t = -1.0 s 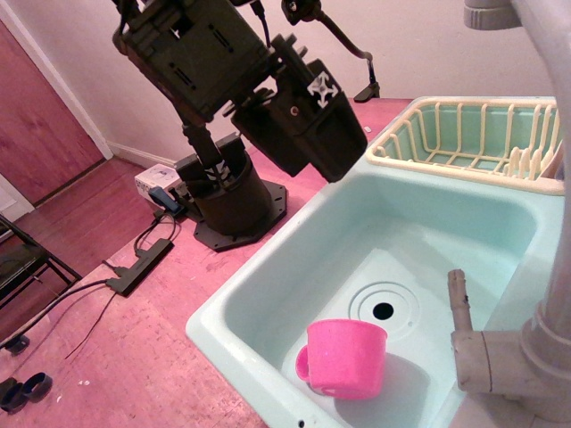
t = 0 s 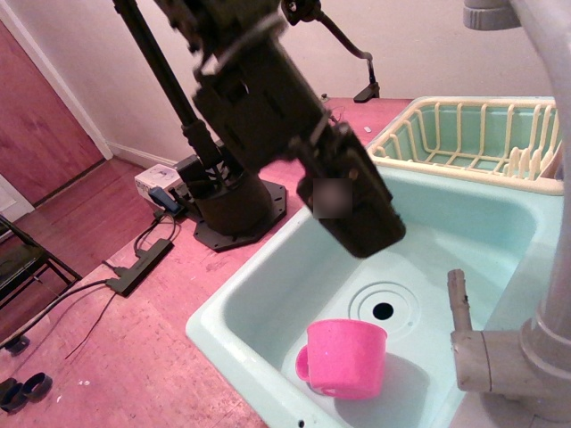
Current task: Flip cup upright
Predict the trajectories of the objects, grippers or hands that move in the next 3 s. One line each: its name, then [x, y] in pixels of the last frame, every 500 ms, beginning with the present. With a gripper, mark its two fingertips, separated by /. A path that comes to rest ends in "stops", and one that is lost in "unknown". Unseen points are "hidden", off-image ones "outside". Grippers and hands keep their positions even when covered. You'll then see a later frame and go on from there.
black robot gripper: [383, 245]/[374, 210] [358, 268]/[356, 230] [346, 311]/[347, 266] [347, 372]/[347, 319] [333, 382]/[335, 337] [329, 385]/[330, 353] [338, 391]/[337, 366]

